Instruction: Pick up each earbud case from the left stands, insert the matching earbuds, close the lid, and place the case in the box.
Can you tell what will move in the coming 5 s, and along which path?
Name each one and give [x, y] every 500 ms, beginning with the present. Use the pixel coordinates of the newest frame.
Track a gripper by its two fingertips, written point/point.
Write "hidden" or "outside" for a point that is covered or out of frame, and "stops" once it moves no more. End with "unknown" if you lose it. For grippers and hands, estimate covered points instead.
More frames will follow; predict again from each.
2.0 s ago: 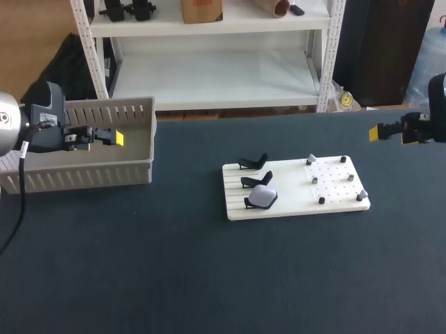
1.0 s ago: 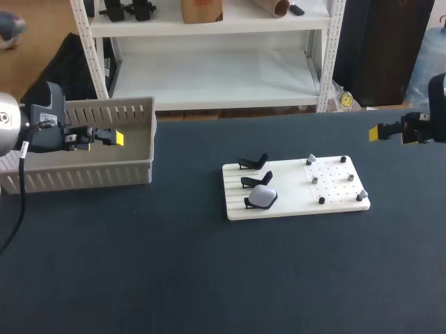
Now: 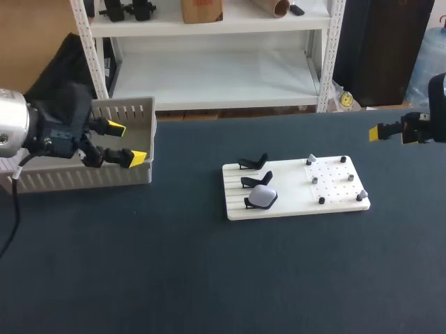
robot's left gripper: [123, 132]/[143, 156] [157, 144]/[169, 172] [202, 161]/[212, 191] [224, 167]/[233, 196] [229, 173]/[239, 203] [243, 179]/[252, 207] [248, 187]/[255, 208] [252, 191]/[256, 206] [256, 192]/[260, 205] [261, 193]/[263, 203] [262, 195]/[264, 203]

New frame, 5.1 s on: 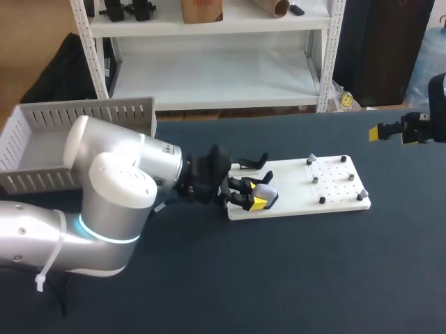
lavender earbud case: [263, 195] [261, 194] [260, 181] [260, 166] [271, 159] [284, 153] [290, 154] [284, 158] [273, 163] [254, 161] [253, 162]
robot's left gripper: [263, 195]/[264, 203] [260, 194]/[262, 202] [260, 182]/[262, 189] [259, 167]/[261, 174] [270, 153]/[272, 161] [286, 150]/[288, 158] [291, 155]/[293, 164] [291, 164]/[292, 173] [274, 166]/[275, 175] [258, 165]/[259, 173] [256, 165]/[258, 174]
robot's right gripper: [372, 137]/[403, 139] [372, 137]/[403, 139] [372, 137]/[403, 139] [364, 140]/[394, 142] [325, 159]/[356, 158] [299, 168]/[331, 165] [297, 165]/[330, 163] [299, 159]/[332, 157] [331, 169]/[363, 160] [354, 186]/[387, 173] [355, 182]/[390, 170]

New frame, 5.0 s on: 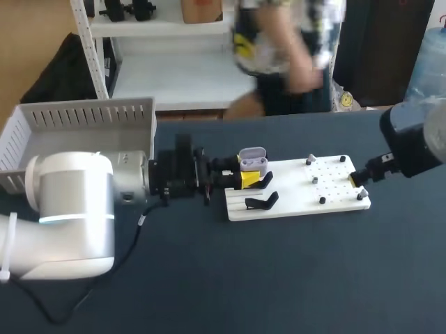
robot's right gripper: [355, 182]/[390, 170] [364, 195]/[400, 179] [358, 196]/[394, 177] [361, 200]/[389, 183] [359, 207]/[383, 193] [356, 202]/[375, 193] [358, 200]/[376, 193] [360, 202]/[378, 194] [360, 202]/[377, 194] [364, 200]/[370, 197] [365, 190]/[371, 187]

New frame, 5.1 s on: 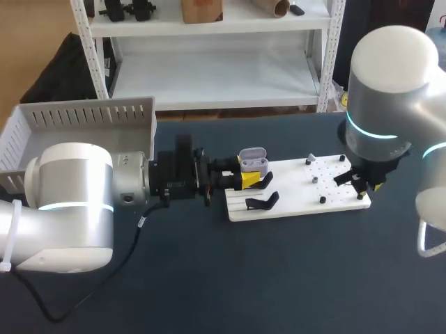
lavender earbud: hidden hidden hidden [346, 204] [321, 180] [310, 171] [306, 170] [292, 170] [268, 168] [253, 164] [253, 164]
robot's right gripper: [365, 190]/[372, 187] [364, 199]/[371, 195] [368, 200]/[375, 195] [349, 207]/[357, 203] [320, 180]/[331, 179] [305, 167]/[315, 167] [306, 168]/[317, 168] [301, 168]/[311, 170] [266, 167]/[276, 169] [255, 164]/[263, 165] [256, 161]/[265, 162]

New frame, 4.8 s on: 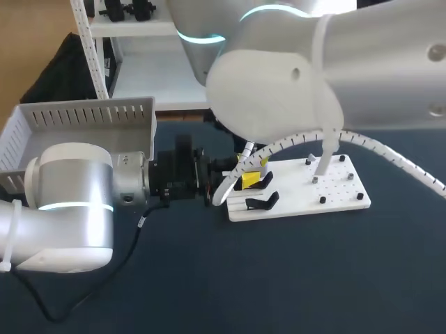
robot's right gripper: [256, 162]/[265, 163] [256, 163]/[264, 164] [258, 159]/[266, 161] [258, 161]/[266, 162] [258, 164]/[266, 166] [254, 163]/[268, 165] [256, 147]/[274, 150] [273, 141]/[311, 151] [270, 138]/[319, 155] [283, 132]/[328, 143] [287, 142]/[328, 152]

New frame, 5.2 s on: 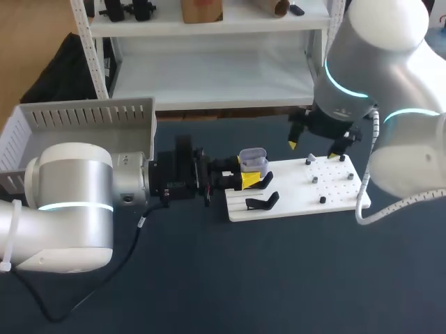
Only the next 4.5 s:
lavender earbud: [311, 158] [311, 158] [311, 158] [311, 158] [311, 158] [311, 158] [311, 157] [314, 148] [321, 135] [328, 128]
robot's right gripper: [297, 146]/[329, 155] [295, 145]/[334, 157] [297, 151]/[332, 164] [304, 155]/[320, 161] [306, 159]/[321, 165] [305, 160]/[317, 165] [308, 161]/[314, 164] [310, 149]/[317, 151] [319, 130]/[327, 132] [323, 129]/[332, 130]

